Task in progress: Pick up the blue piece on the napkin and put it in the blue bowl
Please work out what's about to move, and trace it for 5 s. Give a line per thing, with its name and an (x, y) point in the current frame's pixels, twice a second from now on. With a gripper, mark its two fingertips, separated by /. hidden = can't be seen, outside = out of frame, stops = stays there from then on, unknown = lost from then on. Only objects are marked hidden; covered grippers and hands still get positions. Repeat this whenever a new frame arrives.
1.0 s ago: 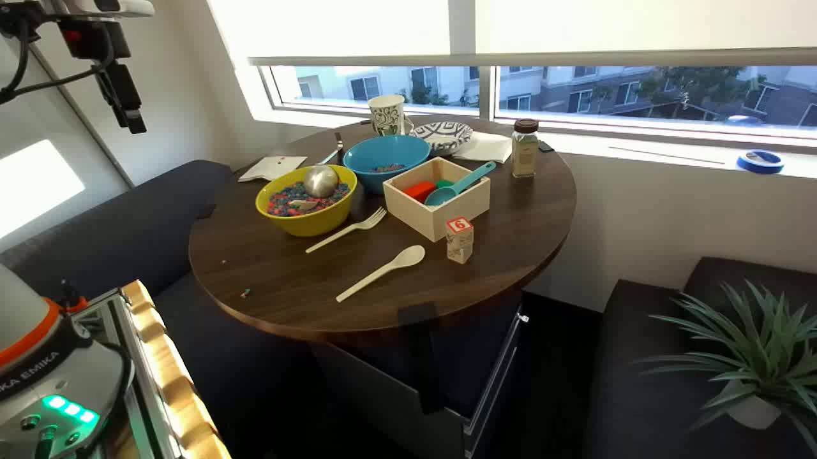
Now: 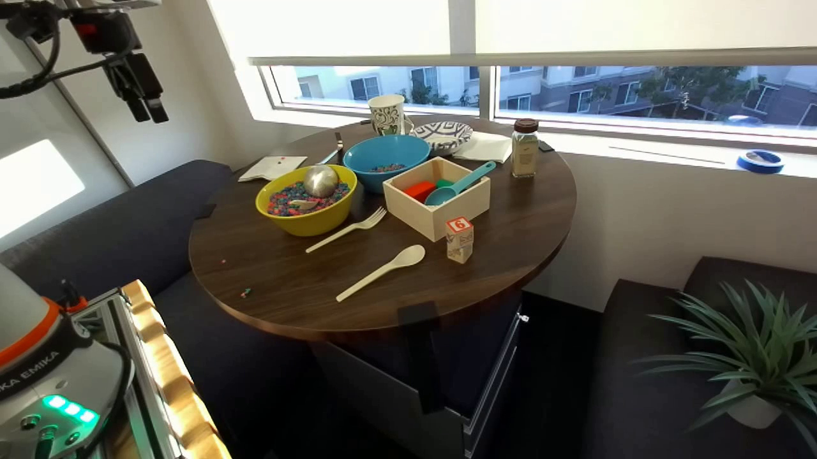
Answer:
small blue piece: (280, 162) (280, 162) (280, 162) (280, 162) (280, 162) (280, 162) (280, 162) (290, 152) (302, 140) (313, 128) (353, 104)
gripper: (165, 121)/(147, 121) (244, 115)/(214, 121) (272, 144)/(240, 147) (276, 159)/(256, 159) (282, 159)/(270, 159) (286, 160)/(275, 161) (285, 162)/(277, 163) (284, 161)/(282, 161) (295, 136)/(293, 136) (315, 128)/(313, 128) (356, 102)/(355, 102)

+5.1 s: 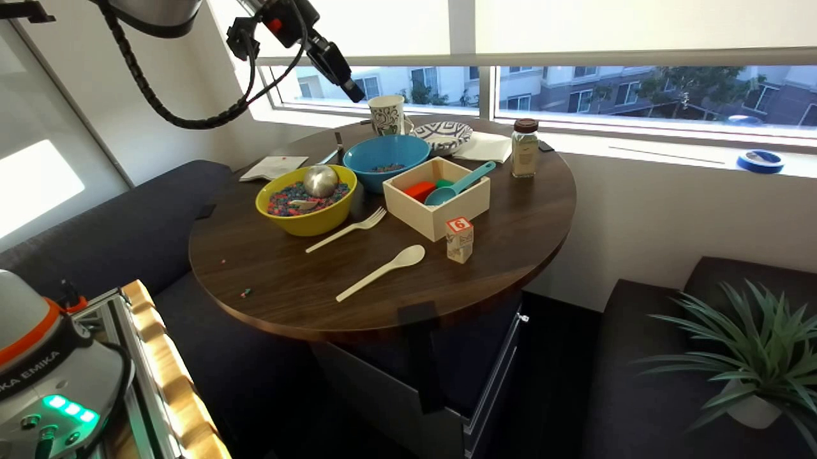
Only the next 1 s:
small blue piece: (359, 101) (361, 98) (378, 160)
gripper: (361, 100)/(360, 100) (368, 92)/(360, 93) (295, 80)/(276, 79)

